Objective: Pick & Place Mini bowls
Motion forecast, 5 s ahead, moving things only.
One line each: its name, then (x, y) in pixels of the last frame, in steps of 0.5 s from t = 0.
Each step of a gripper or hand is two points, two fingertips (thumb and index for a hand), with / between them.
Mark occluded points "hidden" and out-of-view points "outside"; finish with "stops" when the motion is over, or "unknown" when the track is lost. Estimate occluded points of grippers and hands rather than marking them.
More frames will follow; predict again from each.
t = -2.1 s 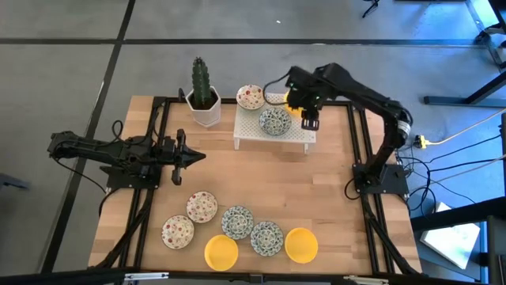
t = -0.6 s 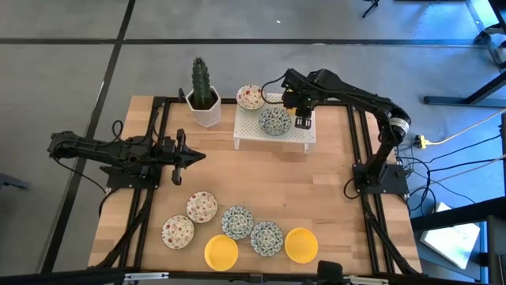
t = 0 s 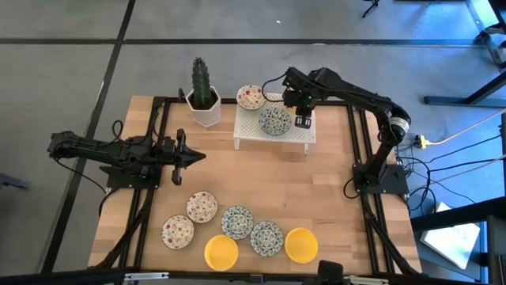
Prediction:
robot's right gripper: (299, 112)/(300, 108) (300, 109)/(302, 101) (292, 107)/(295, 97) (306, 131)/(306, 130) (321, 173)/(321, 173) (326, 164)/(326, 164) (330, 167)/(330, 167) (326, 171)/(326, 170) (324, 157)/(324, 157) (318, 155)/(318, 155) (317, 155)/(317, 155)

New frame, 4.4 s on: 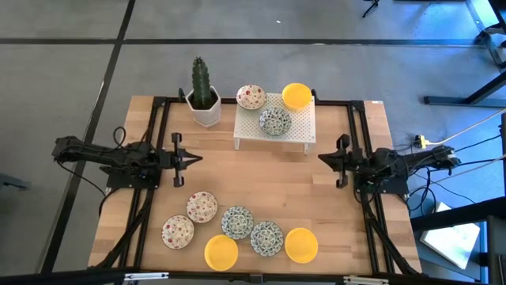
robot's left gripper: (203, 159)/(203, 159) (204, 151)/(204, 151) (206, 156)/(206, 156) (205, 153)/(205, 153) (202, 159)/(202, 160) (195, 175)/(195, 183) (202, 182)/(201, 193) (201, 188)/(200, 199) (202, 187)/(201, 198) stops
robot's right gripper: (318, 156)/(318, 156) (317, 155)/(317, 155) (319, 150)/(319, 150) (321, 146)/(322, 146) stops

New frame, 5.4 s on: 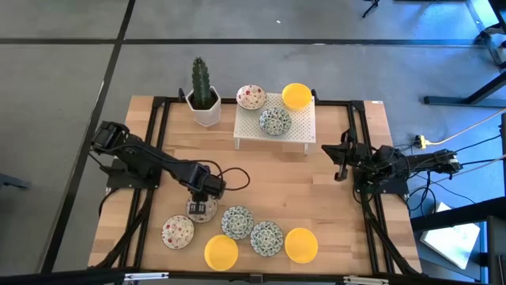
red floral mini bowl: (202, 207) (203, 204) (194, 189) (196, 156) (218, 129) (239, 102) (250, 90) (249, 94) (249, 94) (251, 93) (250, 98)
robot's left gripper: (205, 193)/(204, 197) (209, 190)/(209, 191) (202, 172)/(202, 173) (196, 144)/(196, 144) (215, 126)/(215, 126) (235, 75)/(236, 76) (246, 79)/(247, 79) (246, 85)/(246, 85) (245, 84)/(245, 84) (248, 82)/(248, 83) (247, 88)/(247, 88)

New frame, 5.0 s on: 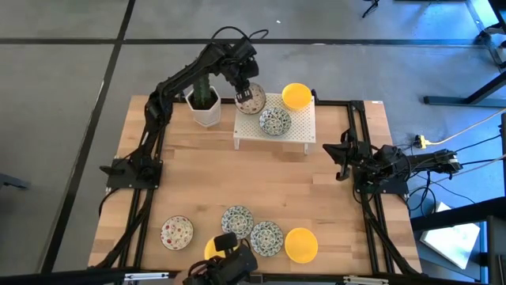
human hand: (206, 279)/(210, 262) (211, 278)/(215, 260) (217, 269)/(213, 258) (221, 277)/(220, 263) (227, 278)/(230, 264) (225, 277)/(227, 263) (225, 277)/(227, 263) (228, 276)/(230, 264) (229, 277)/(231, 264) outside outside
robot's left gripper: (247, 87)/(247, 88) (249, 87)/(250, 91) (245, 81)/(246, 87) (253, 74)/(253, 77) (258, 78)/(258, 78) (256, 79)/(256, 79) (254, 79)/(254, 79) (260, 81)/(260, 81) (258, 83)/(258, 83) (258, 83)/(258, 83) (204, 122)/(204, 122)

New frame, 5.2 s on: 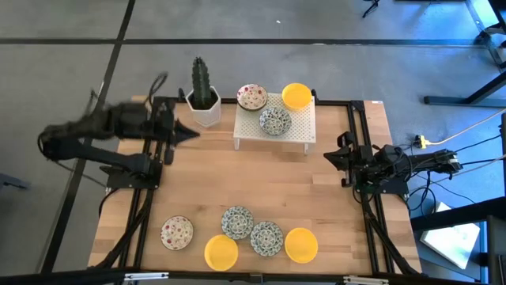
robot's left gripper: (201, 136)/(201, 136) (210, 158)/(210, 158) (211, 163)/(211, 163) (210, 160)/(210, 161) (211, 162)/(210, 162) (208, 163)/(208, 164) (212, 162)/(212, 162) (212, 163)/(212, 164) (210, 177)/(210, 178) (210, 157)/(210, 157) (212, 161)/(212, 161)
robot's right gripper: (323, 155)/(323, 154) (322, 149)/(323, 148) (319, 148)/(319, 147) (319, 146)/(319, 145) (318, 152)/(318, 152) (317, 166)/(316, 165) (279, 182)/(279, 181) (265, 225)/(264, 217) (263, 231)/(262, 221) (267, 230)/(267, 220) (264, 224)/(264, 215)

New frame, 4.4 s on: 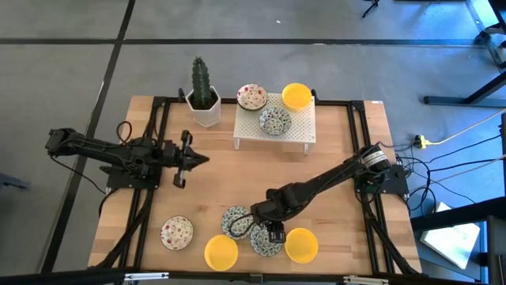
blue-green patterned mini bowl: (266, 238) (267, 238) (267, 237) (268, 237) (269, 236) (270, 219) (271, 163) (272, 125) (273, 115) stops
robot's right gripper: (268, 230)/(267, 220) (263, 223)/(263, 213) (266, 230)/(267, 220) (266, 228)/(266, 220) (265, 223)/(265, 222) (267, 213)/(267, 212) (263, 162)/(263, 161) (278, 104)/(278, 103) (277, 107)/(277, 107) (280, 107)/(280, 107) (280, 112)/(280, 111)

